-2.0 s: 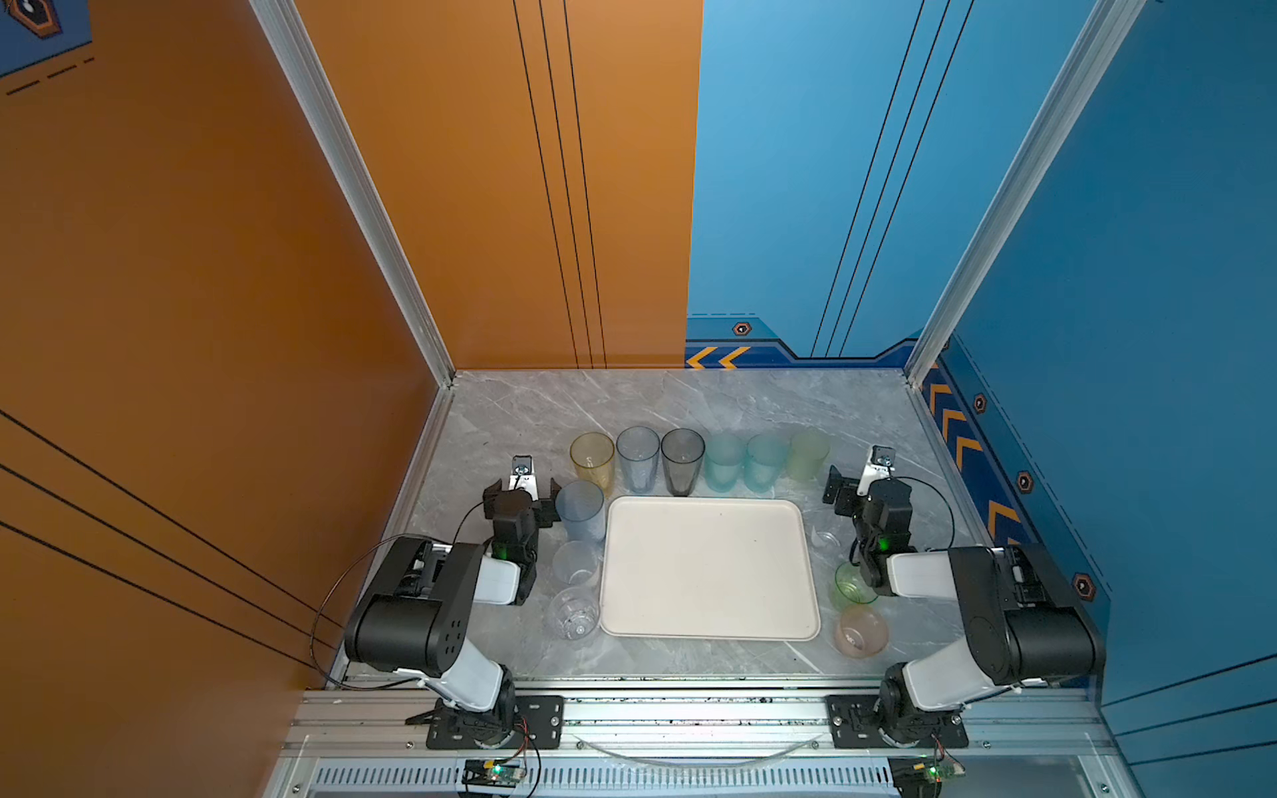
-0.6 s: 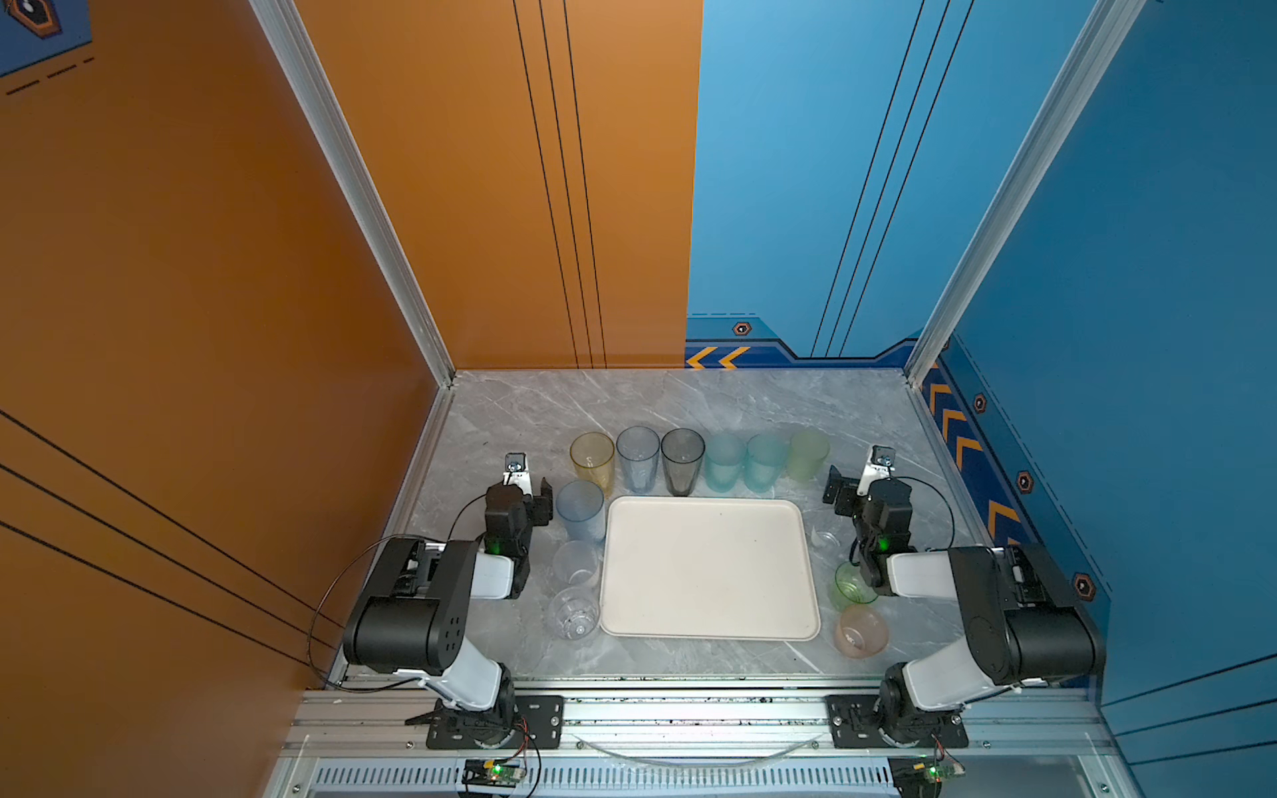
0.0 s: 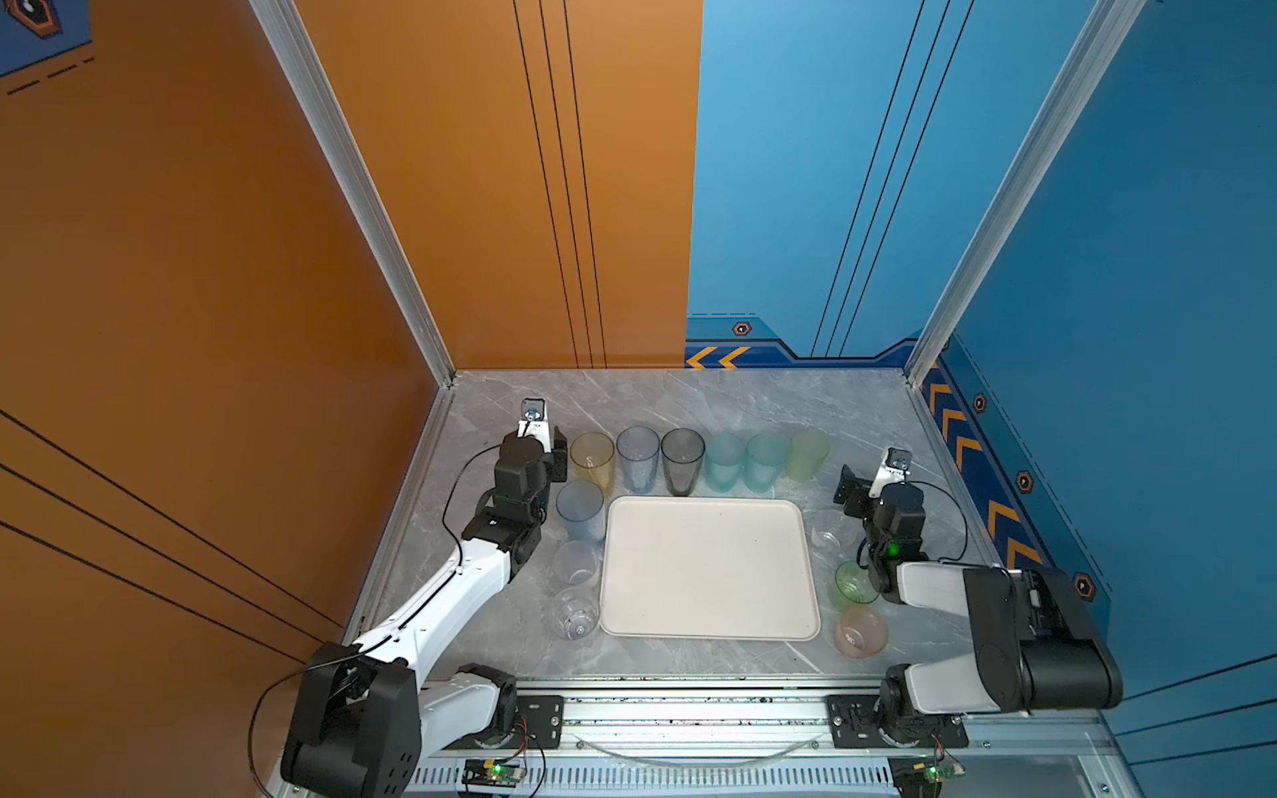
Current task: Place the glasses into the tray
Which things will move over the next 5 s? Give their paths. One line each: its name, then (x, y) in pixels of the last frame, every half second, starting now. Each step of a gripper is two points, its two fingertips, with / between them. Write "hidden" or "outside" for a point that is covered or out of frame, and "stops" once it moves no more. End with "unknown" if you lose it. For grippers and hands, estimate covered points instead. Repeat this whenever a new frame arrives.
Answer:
small green glass: (854, 585) (854, 585) (854, 585) (854, 585) (854, 585) (853, 583) (852, 581) (863, 567) (818, 521) (718, 493) (643, 508)
robot's left gripper: (525, 429)/(554, 430) (526, 407)/(556, 408) (552, 412)/(578, 413) (561, 411)/(585, 413) (558, 415)/(582, 416) (558, 415)/(581, 416) (557, 416)/(580, 417) (559, 416)/(581, 417) (559, 416)/(580, 418) (542, 420)/(565, 420) (534, 425)/(557, 425)
robot's right gripper: (847, 469)/(895, 480) (885, 417)/(932, 428) (881, 525)/(909, 537) (880, 580)/(899, 591) (876, 592)/(892, 603) (873, 590)/(882, 596) (875, 592)/(876, 592) (886, 586)/(887, 587) (880, 521)/(881, 521) (703, 489)/(704, 489) (651, 503)/(652, 503)

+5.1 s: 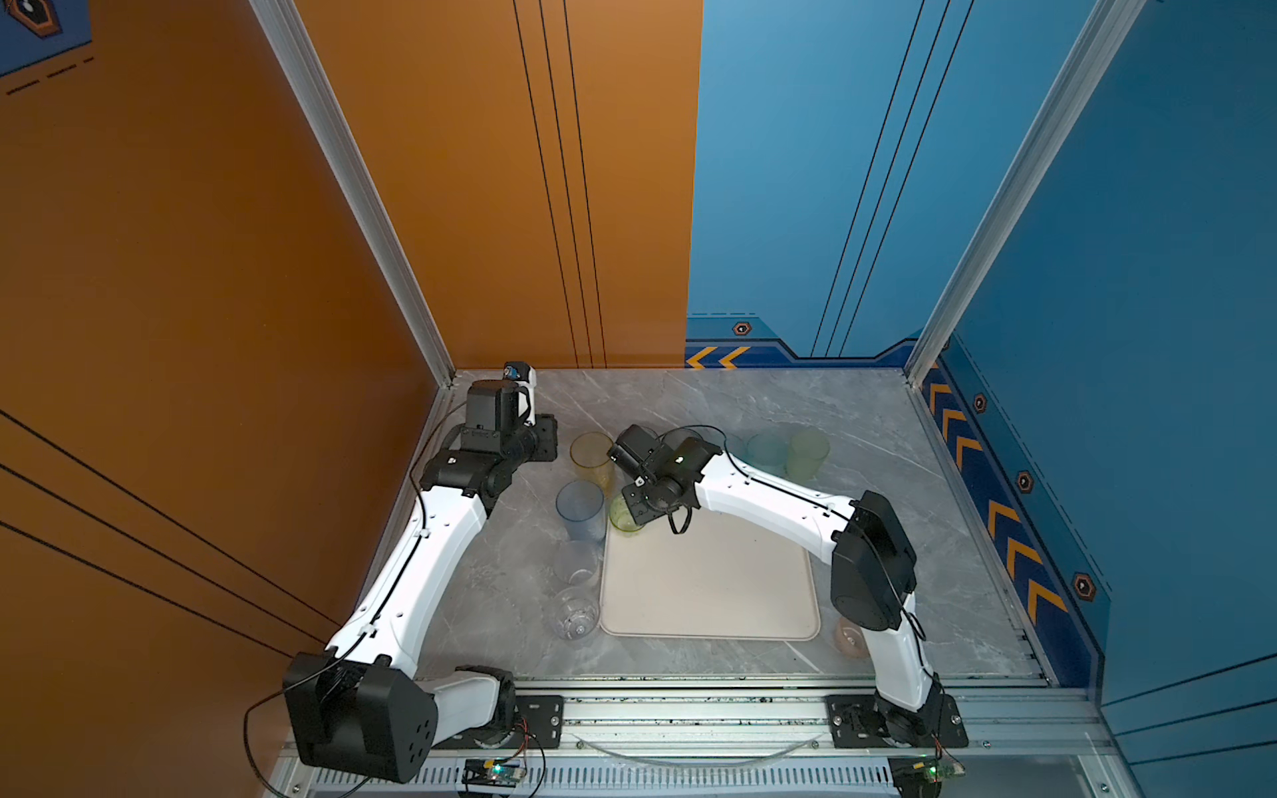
robot's left gripper: (533, 425)/(556, 425) (527, 425)/(551, 425) (526, 426)/(550, 425) (527, 426)/(550, 425) (529, 426)/(552, 426) (529, 426)/(553, 426) (531, 427)/(554, 426) (578, 432)/(600, 437) (720, 519)/(733, 533) (802, 570)/(812, 585) (835, 589)/(846, 605)
robot's right gripper: (647, 503)/(648, 503) (647, 502)/(648, 501) (643, 499)/(644, 499) (646, 503)/(648, 502) (642, 500)/(646, 498) (643, 505)/(651, 501) (647, 480)/(657, 476) (785, 514)/(796, 514) (897, 479)/(911, 488) (905, 475)/(916, 485) (910, 471)/(921, 482)

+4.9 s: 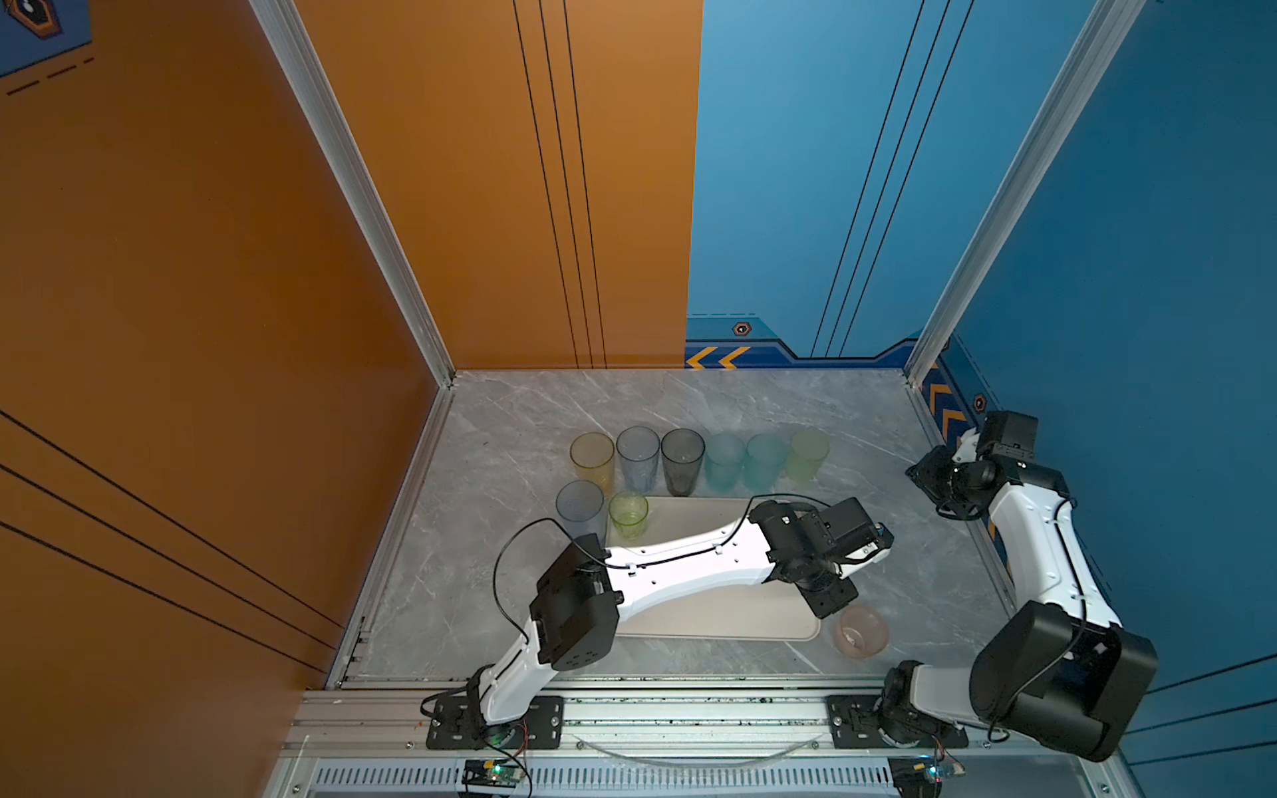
small pink glass: (860, 630) (860, 630) (859, 631) (855, 633) (850, 634) (839, 616) (799, 571) (719, 528) (686, 523) (674, 525) (674, 520)
robot's left gripper: (830, 587)/(842, 604) (839, 598)/(852, 614) (841, 605)/(854, 620) (842, 609)/(853, 622) (839, 615)/(841, 618) (831, 602)/(833, 604) (786, 545)/(788, 547) (704, 511)/(706, 512) (672, 509)/(674, 510) stops
robot's right gripper: (910, 473)/(921, 484) (913, 466)/(924, 477) (923, 465)/(934, 477) (924, 465)/(934, 477) (924, 465)/(934, 477) (926, 465)/(936, 477) (925, 464)/(935, 476) (886, 469)/(899, 478) (879, 473)/(894, 480) stops

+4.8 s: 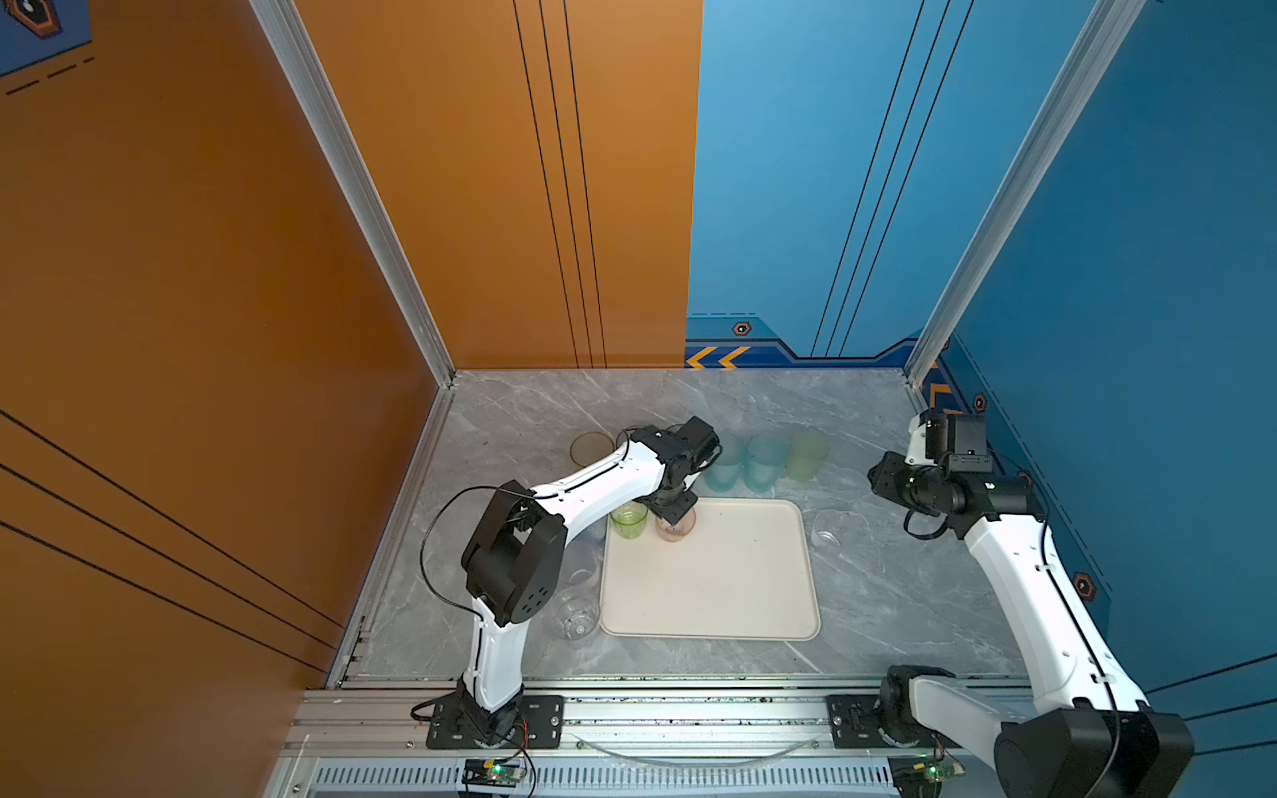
small clear glass: (828, 529) (828, 529) (828, 529) (828, 529) (828, 529) (828, 529) (828, 529) (828, 529) (825, 525) (811, 503) (763, 489)
robot's left gripper: (662, 506)/(663, 507) (662, 503)/(664, 505) (660, 501)/(665, 506) (657, 493)/(665, 500) (659, 485)/(666, 490) (662, 460)/(670, 465) (639, 455)/(648, 459) (631, 455)/(639, 459) (628, 455)/(637, 458) stops
robot's right gripper: (872, 475)/(888, 481) (869, 475)/(887, 482) (866, 476)/(885, 483) (868, 478)/(888, 486) (872, 498)/(891, 505) (865, 528)/(878, 533) (855, 531)/(865, 535) (851, 531)/(858, 534) (849, 535)/(850, 535) (848, 504)/(849, 504) (779, 489)/(780, 489)

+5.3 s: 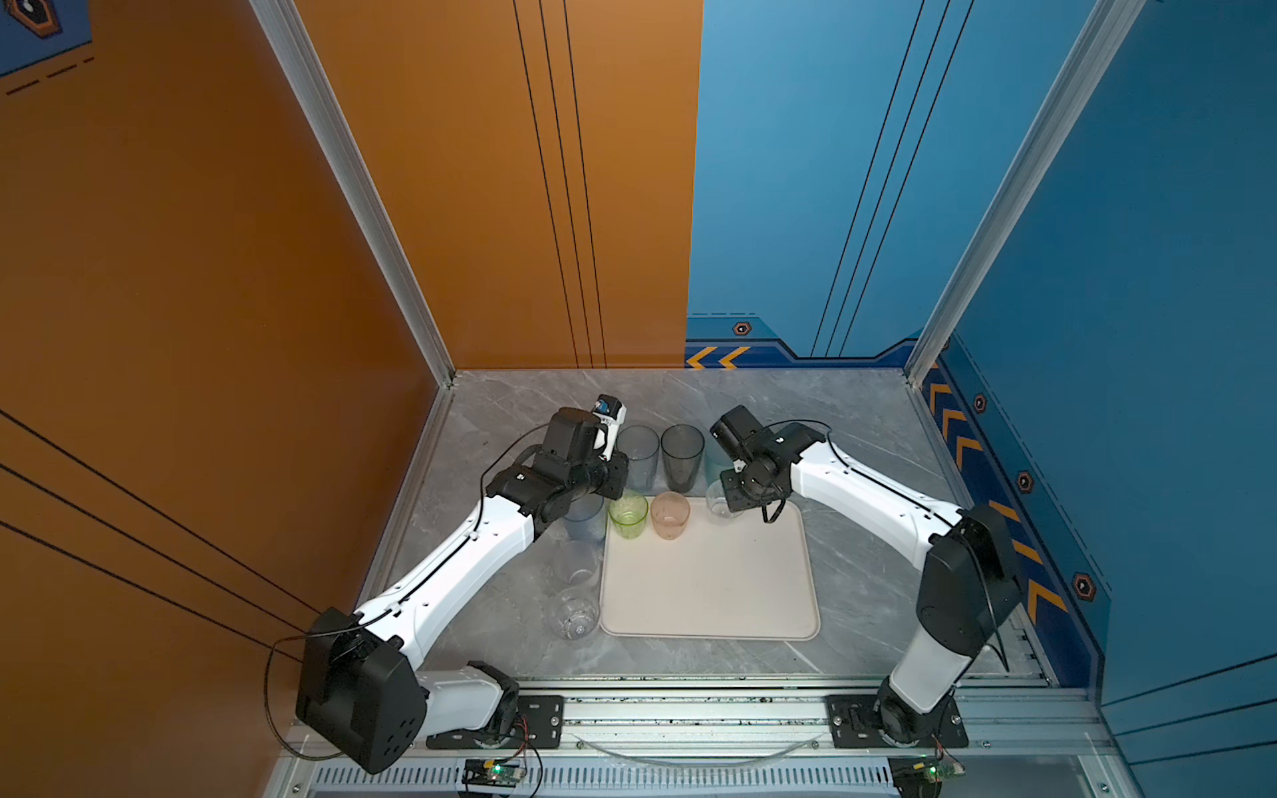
robot's left gripper: (618, 459)/(626, 461) (616, 458)/(624, 461) (616, 459)/(624, 461) (617, 459)/(625, 462) (617, 460)/(625, 463) (613, 459)/(622, 461) (563, 468)/(573, 469) (539, 475)/(549, 475) (535, 477)/(547, 477) (524, 482)/(537, 482) (499, 489)/(512, 487)
robot's right gripper: (745, 496)/(746, 496) (733, 503)/(734, 503) (731, 508)/(732, 508) (732, 508)/(733, 508) (733, 507)/(740, 505) (734, 501)/(745, 498) (700, 505)/(712, 500) (612, 562)/(624, 554) (586, 554)/(599, 546) stops

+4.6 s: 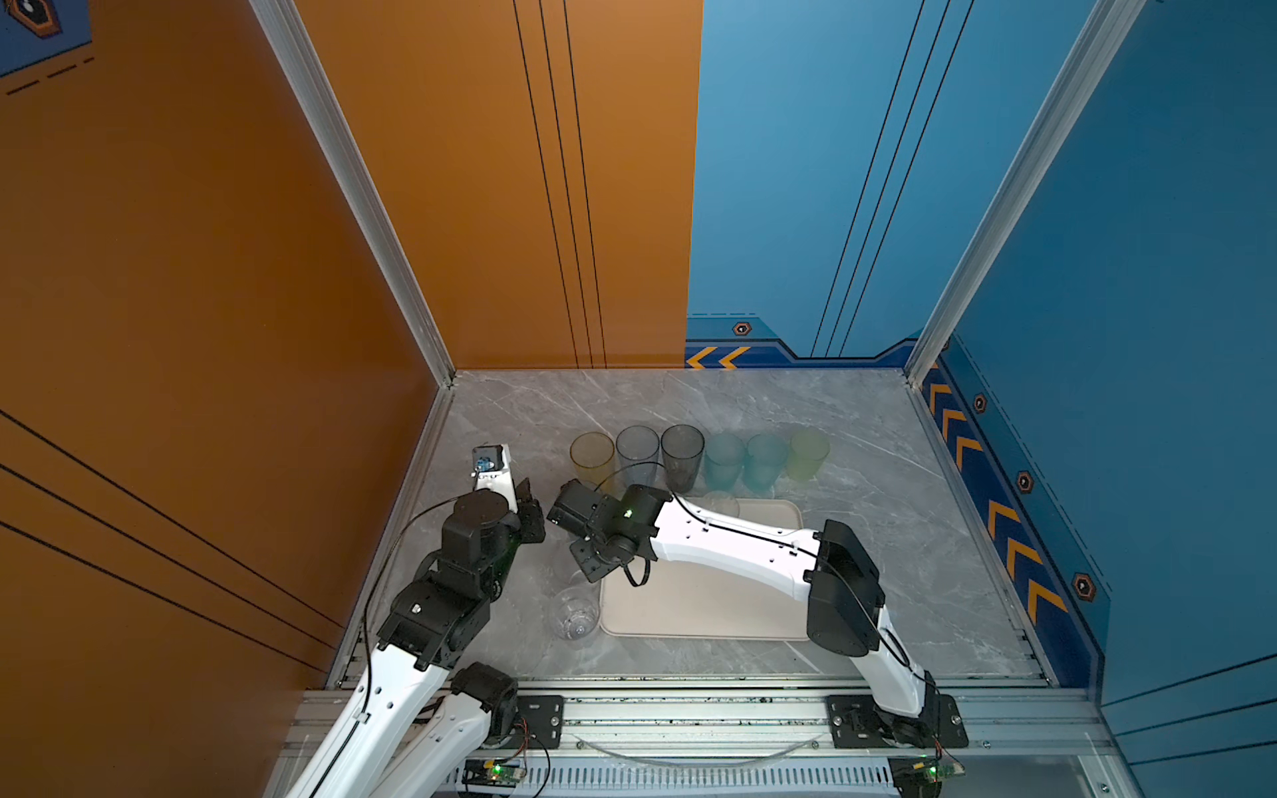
clear tumbler: (577, 567) (577, 567) (577, 567) (575, 569) (573, 568) (572, 561) (580, 552) (696, 506) (775, 482) (785, 492) (781, 500)
robot's left gripper: (517, 483)/(529, 482) (498, 488)/(512, 487) (499, 489)/(513, 487) (499, 489)/(513, 487) (500, 489)/(515, 487) (502, 487)/(516, 485) (503, 486)/(518, 485) (513, 488)/(526, 486) (535, 480)/(547, 480) (575, 474)/(588, 477) (580, 474)/(593, 477)
robot's right gripper: (593, 558)/(604, 550) (594, 560)/(606, 552) (591, 557)/(601, 551) (594, 555)/(597, 554) (596, 553)/(597, 552) (595, 545)/(596, 545) (600, 533)/(601, 533) (715, 491)/(716, 491) (809, 475)/(810, 476) (812, 484)/(813, 484) (803, 495)/(804, 495)

